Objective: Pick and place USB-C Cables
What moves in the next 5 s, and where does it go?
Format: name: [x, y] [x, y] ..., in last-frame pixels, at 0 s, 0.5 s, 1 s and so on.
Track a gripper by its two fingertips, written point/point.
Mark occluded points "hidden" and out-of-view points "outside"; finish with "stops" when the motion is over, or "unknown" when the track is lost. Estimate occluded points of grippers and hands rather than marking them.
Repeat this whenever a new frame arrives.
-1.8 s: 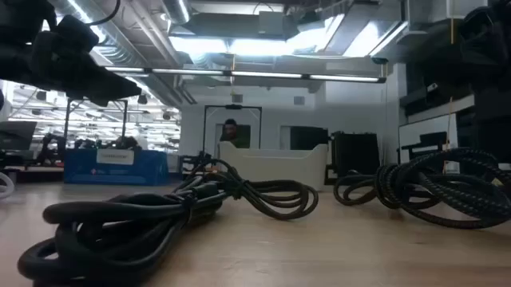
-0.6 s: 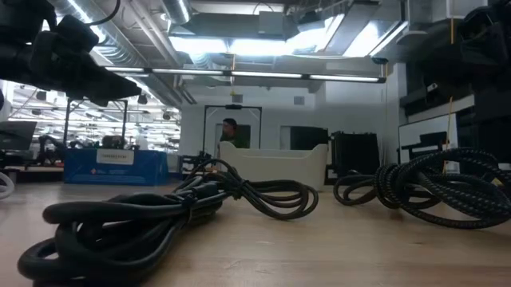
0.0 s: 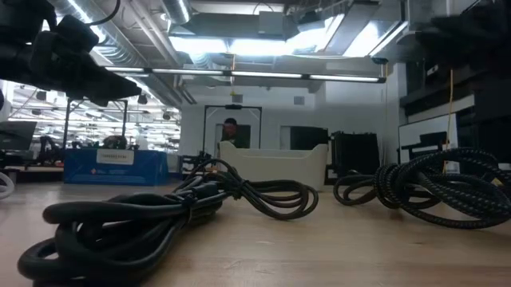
white coiled cable: [2, 185] [2, 185] [2, 185] [2, 185] [2, 185] [2, 185] [2, 185] [2, 185] [3, 185] [8, 187] [165, 88]
robot's left gripper: [139, 91]/[135, 88] [140, 91]/[136, 87] [143, 35]/[140, 23] outside [180, 12]/outside [108, 44]/[120, 28] outside outside outside outside [185, 96]/[189, 94]
robot's right gripper: [433, 24]/[419, 36] [427, 11]/[415, 24] [425, 13]/[413, 26] [422, 21]/[411, 33] [418, 42]/[407, 53] [416, 66]/[407, 76] stops

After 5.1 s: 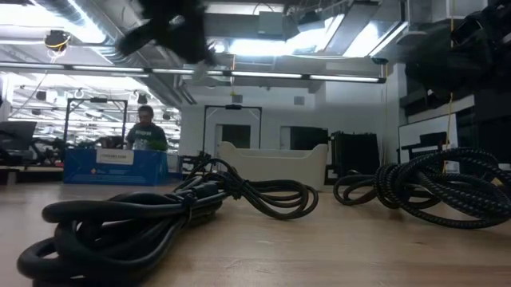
white coiled cable: [204, 64] [284, 41] [275, 134] hidden hidden hidden hidden hidden hidden hidden hidden
robot's left gripper: [214, 70]/[217, 68] [286, 62]/[287, 62] [281, 137]/[282, 136] [280, 139]/[283, 139] [258, 92]/[260, 91] [188, 89]/[186, 86] [191, 117]/[189, 114] [184, 129]/[179, 127] [238, 80]/[234, 76] [250, 63]/[247, 58] [250, 63]/[247, 58]
robot's right gripper: [417, 66]/[407, 75] [416, 68]/[407, 77] [416, 68]/[406, 76] [416, 68]/[407, 77] [418, 19]/[409, 29] outside [375, 24]/[378, 27] [400, 51]/[402, 50] [425, 91]/[422, 90] [461, 154]/[452, 153] [460, 165]/[451, 163]

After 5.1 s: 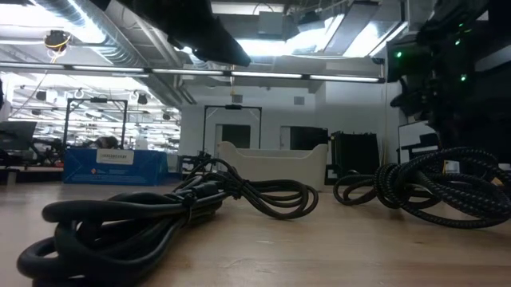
white coiled cable: hidden hidden hidden hidden hidden [382, 143] [291, 109] [279, 135] hidden hidden hidden
robot's left gripper: [251, 63]/[248, 58] [250, 64]/[247, 59] [250, 64]/[247, 59] [250, 64]/[247, 59] [249, 65]/[247, 60] [246, 70]/[244, 65] [248, 67]/[246, 62] [247, 69]/[245, 64] [247, 69]/[245, 64] [245, 77]/[243, 72] [277, 44]/[277, 35]
robot's right gripper: [460, 168]/[452, 166] [487, 189]/[475, 189] [504, 195]/[487, 195] [465, 206]/[452, 205] [430, 205]/[429, 205] [396, 148]/[396, 148] [281, 100]/[281, 100] [281, 137]/[281, 137] [292, 133]/[294, 134] [369, 125]/[368, 126] [437, 158]/[428, 155]

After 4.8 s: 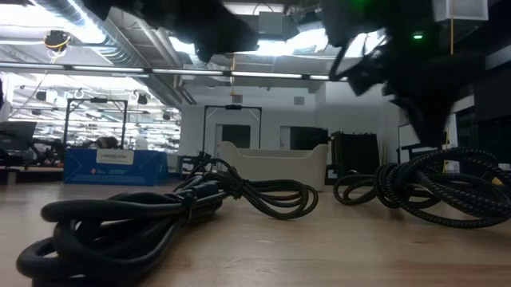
black braided cable: [427, 189] [427, 189] [427, 189] [426, 188] [421, 187] [420, 187] [415, 186] [413, 186] [417, 185] [413, 164] [363, 96]
robot's left gripper: [260, 49]/[260, 41] [267, 77]/[268, 74] [244, 56]/[246, 54] [239, 61]/[241, 60] stops
robot's right gripper: [434, 152]/[426, 149] [400, 155]/[387, 151] [350, 135]/[345, 135] [359, 183]/[358, 181] [341, 165]/[342, 165] [345, 181]/[348, 181] [338, 178]/[341, 178] [328, 172]/[332, 174] [330, 195]/[333, 193] [340, 178]/[340, 178] [317, 68]/[317, 68]

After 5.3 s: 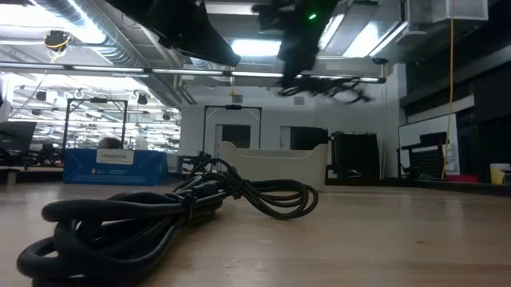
black braided cable: [325, 88] [288, 123] [286, 131] [292, 161] stops
black tightly bundled cable: [121, 232] [121, 232] [121, 232] [121, 232] [121, 232] [121, 232] [144, 228] [198, 216] [271, 197] [274, 197] [289, 196]
robot's left gripper: [239, 63]/[241, 62] [237, 65]/[239, 64] [237, 65]/[239, 64] [236, 67]/[238, 67] [238, 65]/[237, 60] [132, 169]/[121, 162] [134, 175]/[134, 175] [264, 185]/[264, 185] [268, 146]/[268, 146] [249, 155]/[249, 155] [291, 183]/[291, 183]
robot's right gripper: [282, 88]/[282, 88] [253, 117]/[253, 117] [245, 113]/[245, 113] [258, 114]/[259, 113] [357, 145]/[355, 142] [379, 135]/[377, 130] [379, 133]/[377, 127] stops

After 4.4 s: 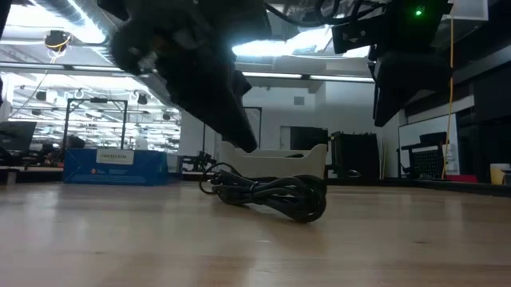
black tightly bundled cable: [271, 197] [287, 196] [303, 196] [312, 195] [314, 194] [317, 191] stops
robot's left gripper: [254, 148]/[254, 148] [276, 194]/[276, 194] [303, 168]/[303, 168] [311, 181]/[311, 181] [316, 186]/[316, 186] [295, 157]/[295, 157] [198, 128]/[198, 128] [231, 172]/[231, 172] [172, 144]/[172, 144] [137, 55]/[137, 55] [122, 95]/[122, 95]
robot's right gripper: [378, 130]/[377, 124] [379, 130]/[378, 124] [380, 130]/[378, 124] [380, 130]/[379, 124] [380, 130]/[379, 123] [381, 128]/[379, 122] [358, 119]/[358, 114] [326, 83]/[328, 77] [365, 73]/[367, 68] [334, 103]/[335, 98] [312, 156]/[309, 153]

